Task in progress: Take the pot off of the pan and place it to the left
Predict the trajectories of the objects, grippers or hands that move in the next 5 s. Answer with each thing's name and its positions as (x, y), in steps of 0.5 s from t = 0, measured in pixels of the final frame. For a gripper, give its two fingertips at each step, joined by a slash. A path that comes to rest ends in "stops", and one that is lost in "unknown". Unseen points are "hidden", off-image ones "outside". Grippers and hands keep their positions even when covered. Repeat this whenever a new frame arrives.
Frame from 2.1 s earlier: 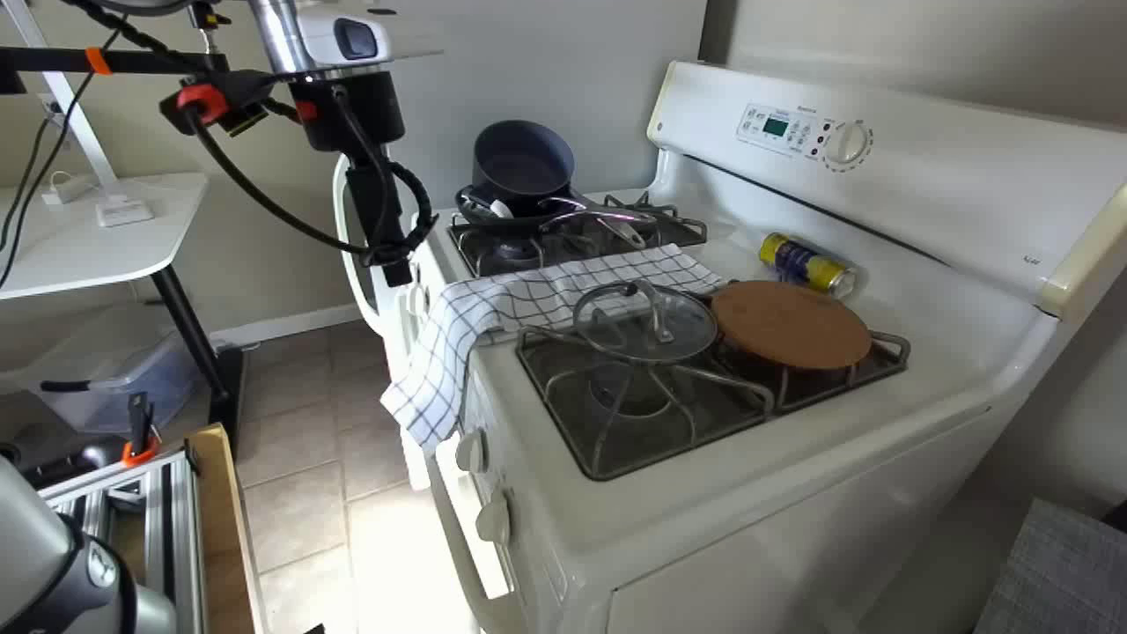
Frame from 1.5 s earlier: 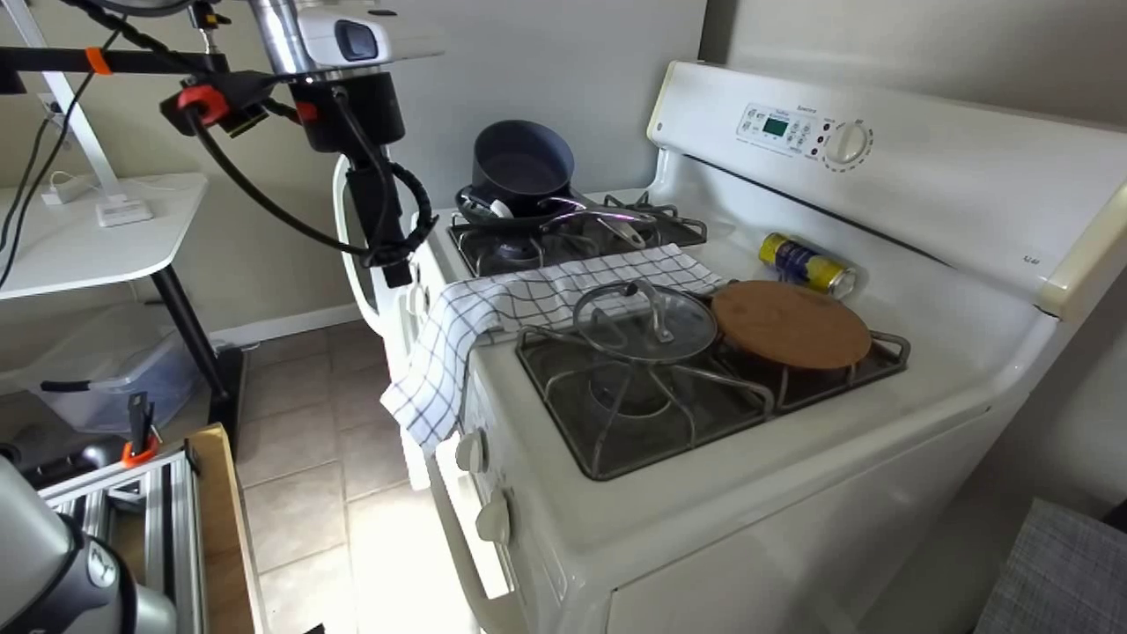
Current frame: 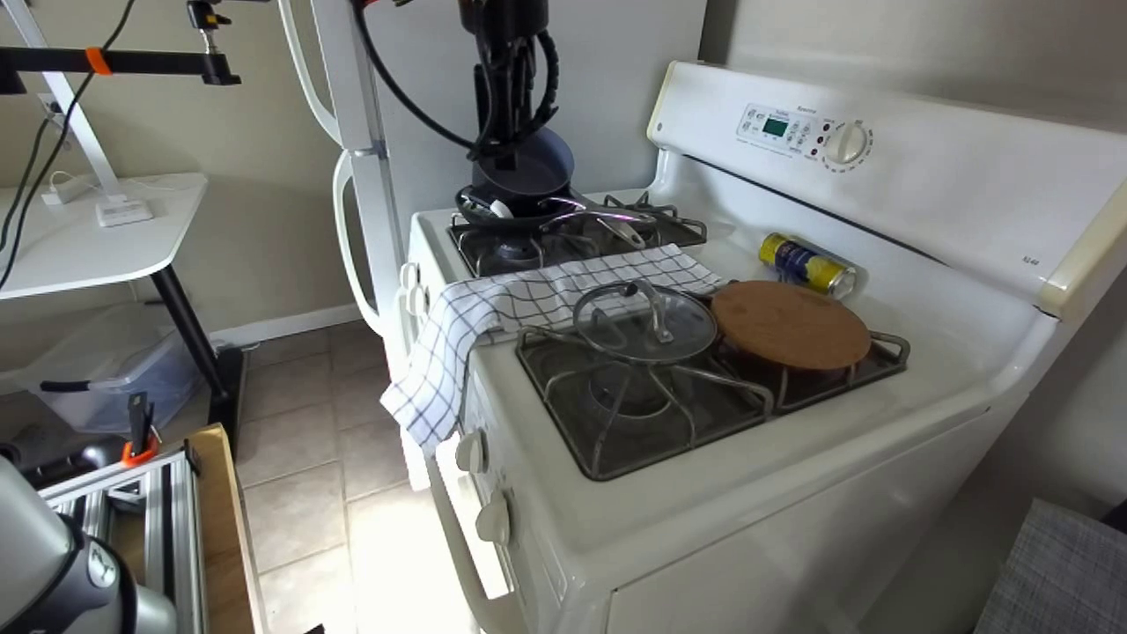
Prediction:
gripper: (508, 170)/(522, 129) (526, 156)/(540, 116) (529, 166)/(552, 135) (546, 160)/(567, 135) (547, 156)/(568, 130) (549, 181)/(569, 154) (546, 209)/(566, 184) (553, 208)/(572, 183) (557, 183)/(568, 151) (542, 185)/(542, 141) (524, 190)/(525, 140)

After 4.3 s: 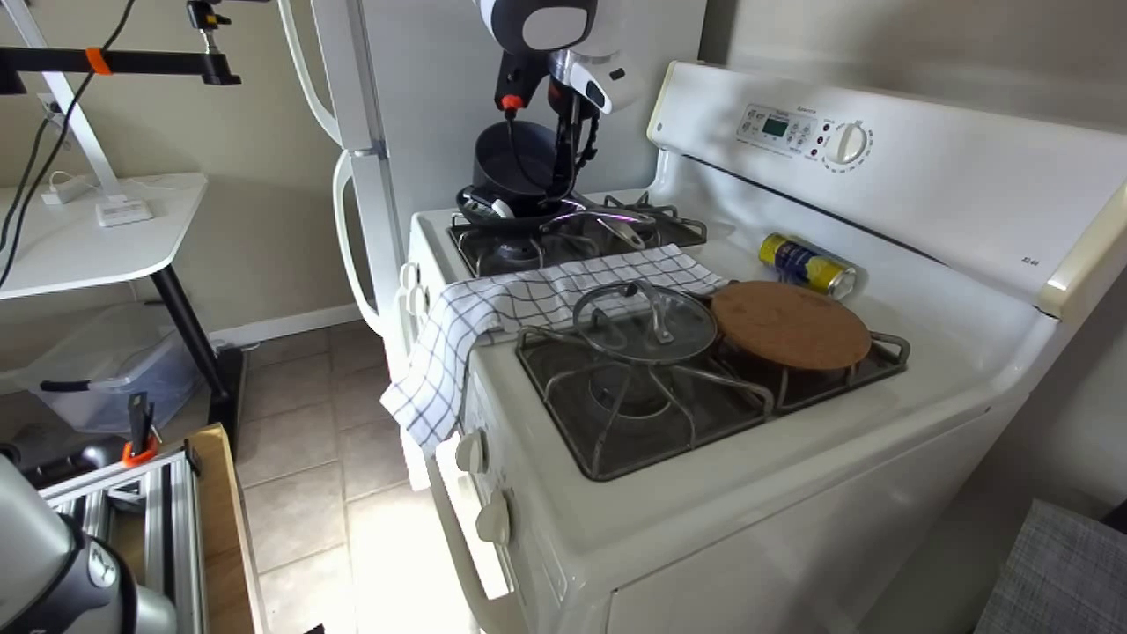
dark saucepan with metal handle: (528, 167) (528, 167) (527, 167) (527, 167) (527, 167) (527, 167) (528, 170) (531, 169) (544, 164) (563, 153) (593, 146)
gripper: (559, 182)/(563, 142) (527, 190)/(527, 142) (523, 189)/(524, 138) (518, 204)/(520, 161) (522, 200)/(523, 178) (524, 207)/(525, 187) (525, 206)/(525, 203) (526, 206)/(526, 203) (539, 194)/(539, 191) (571, 178)/(571, 176) (605, 169)/(604, 167)

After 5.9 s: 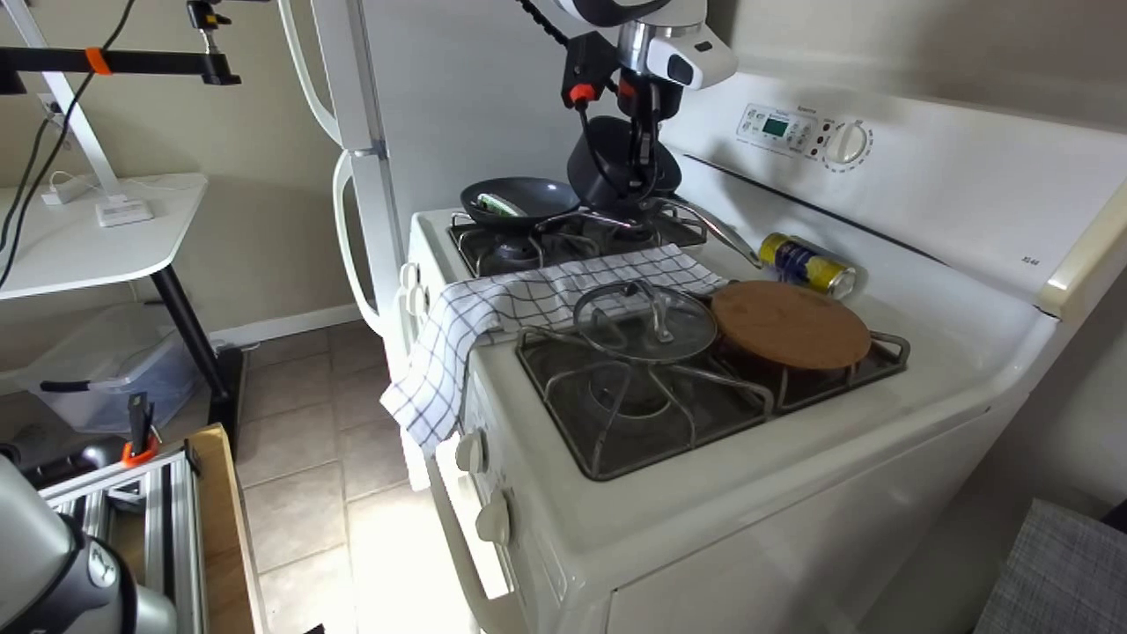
dark saucepan with metal handle: (629, 173) (657, 188) (684, 203) (704, 219) (728, 231) (757, 246) (783, 256) (806, 262) (812, 267) (808, 271) (805, 275)
gripper: (634, 198)/(634, 196) (657, 207)/(658, 205) (683, 219)/(683, 217) (695, 232)/(696, 230) (715, 234)/(716, 232) (738, 248)/(740, 247) (768, 261)/(770, 260) (785, 254)/(787, 253) (786, 251)/(788, 250) (780, 258)/(783, 257) (775, 260)/(777, 259)

